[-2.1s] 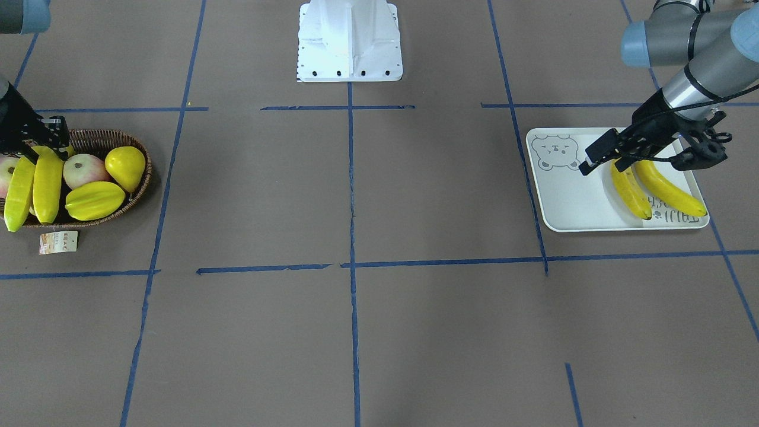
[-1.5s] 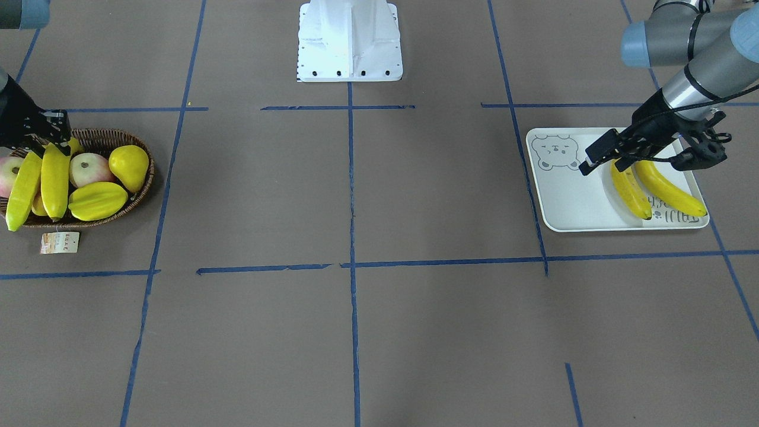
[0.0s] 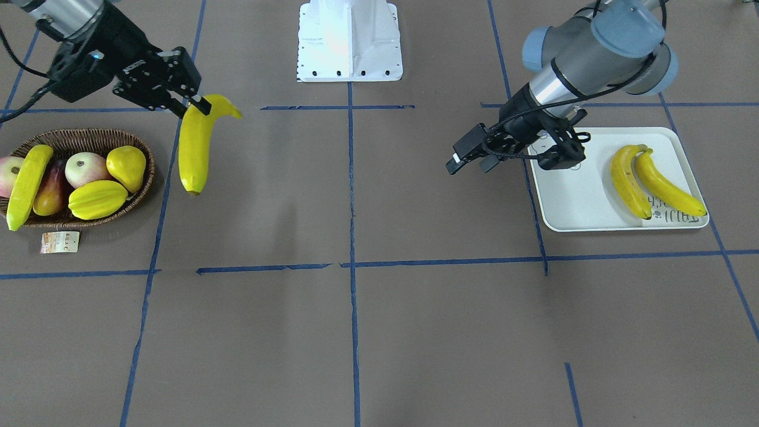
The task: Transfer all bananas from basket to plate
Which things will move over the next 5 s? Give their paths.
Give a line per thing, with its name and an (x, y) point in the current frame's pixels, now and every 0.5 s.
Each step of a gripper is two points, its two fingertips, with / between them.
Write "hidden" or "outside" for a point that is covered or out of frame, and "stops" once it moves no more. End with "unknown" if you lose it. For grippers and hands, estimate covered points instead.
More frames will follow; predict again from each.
yellow banana: (198, 141) (283, 122) (309, 112) (326, 103) (343, 94) (346, 92) (346, 90) (394, 118) (454, 152) (518, 177) (594, 176)
robot's left gripper: (483, 169)/(452, 170) (425, 149)/(397, 144) (387, 128)/(357, 120) (370, 117)/(340, 108) (361, 106)/(330, 96) (359, 103)/(331, 94) (348, 101)/(335, 96) (352, 104)/(339, 100) (412, 151)/(399, 148) (536, 197)/(523, 198) (606, 191)/(594, 194)
robot's right gripper: (207, 112)/(191, 119) (295, 94)/(279, 102) (343, 66)/(327, 75) (353, 61)/(337, 71) (353, 61)/(338, 71) (353, 61)/(338, 71) (358, 53)/(338, 67) (363, 40)/(326, 66) (353, 47)/(315, 73) (336, 64)/(298, 86) (308, 81)/(269, 100)

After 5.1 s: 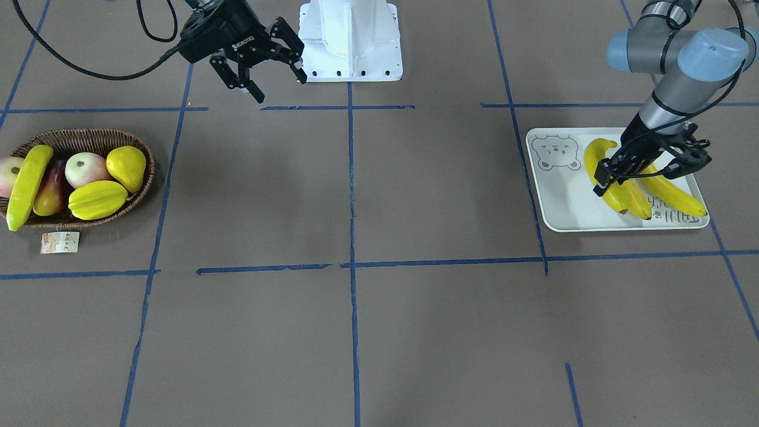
yellow banana: (604, 176) (606, 182) (605, 186) (603, 190) stops
robot's left gripper: (609, 190)/(597, 193) (621, 185)/(605, 191) (614, 169)/(583, 176) (585, 151)/(555, 156) (557, 144)/(527, 148) (548, 143)/(517, 146) (542, 142)/(511, 145) stops
robot's right gripper: (304, 82)/(265, 100) (284, 92)/(244, 108) (214, 115)/(172, 126) (132, 133)/(84, 141) (66, 157)/(14, 158) (29, 164)/outside (36, 161)/outside (55, 158)/(2, 151) (57, 160)/(14, 154) stops

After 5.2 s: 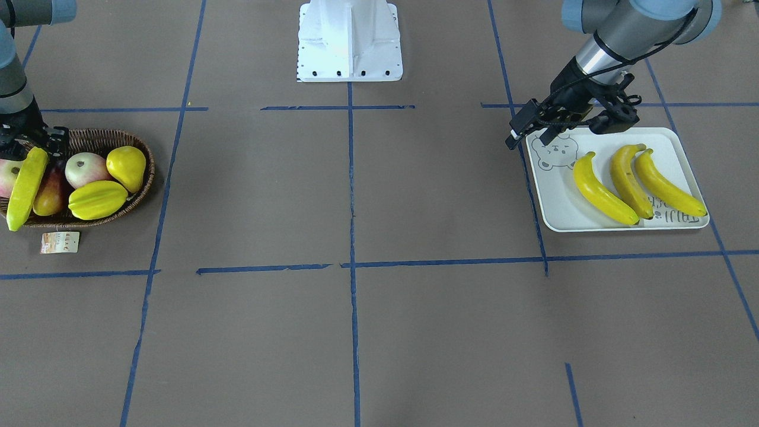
greenish-yellow banana: (27, 185) (26, 186) (24, 187) (20, 176) (14, 162) (64, 151) (169, 143) (261, 132) (312, 108) (337, 97) (342, 96)
robot's left gripper: (541, 143)/(510, 146) (542, 143)/(510, 146) (542, 143)/(510, 146) (542, 143)/(510, 146) (542, 143)/(511, 147) (540, 144)/(509, 147) (508, 139)/(478, 142) (460, 133)/(436, 132) (415, 120)/(392, 113) (376, 110)/(350, 100) (360, 100)/(332, 89)
robot's right gripper: (53, 159)/(15, 154) (52, 160)/(15, 154) (51, 160)/(16, 155) (43, 160)/(21, 157) (36, 144)/(13, 141) (72, 118)/(50, 119) (184, 111)/(166, 118) (279, 94)/(263, 103) (325, 68)/(311, 80) (353, 57)/(340, 70) (355, 56)/(342, 69)

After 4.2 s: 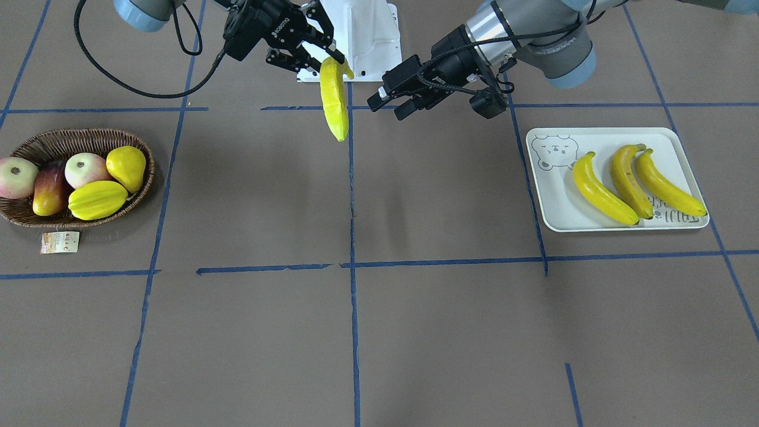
greenish-yellow banana: (334, 97) (339, 96) (344, 96) (351, 99) (373, 118) (395, 138) (474, 161) (534, 175) (548, 179) (562, 183) (566, 184)
robot's left gripper: (394, 115)/(370, 106) (367, 104)/(340, 94) (357, 98)/(330, 87) (347, 99)/(331, 92) (345, 101)/(334, 97) (365, 126)/(354, 123) (476, 179)/(463, 180) (552, 181)/(538, 184) (568, 180)/(550, 186) (579, 173)/(545, 182) (647, 168)/(608, 171)
robot's right gripper: (344, 61)/(331, 74) (354, 57)/(341, 69) (355, 56)/(342, 69) (354, 56)/(341, 69) (357, 53)/(333, 75) (355, 49)/(323, 78) (318, 81)/(285, 105) (297, 102)/(264, 122) (289, 110)/(255, 129) (248, 133)/(208, 148) (116, 169)/(60, 183)

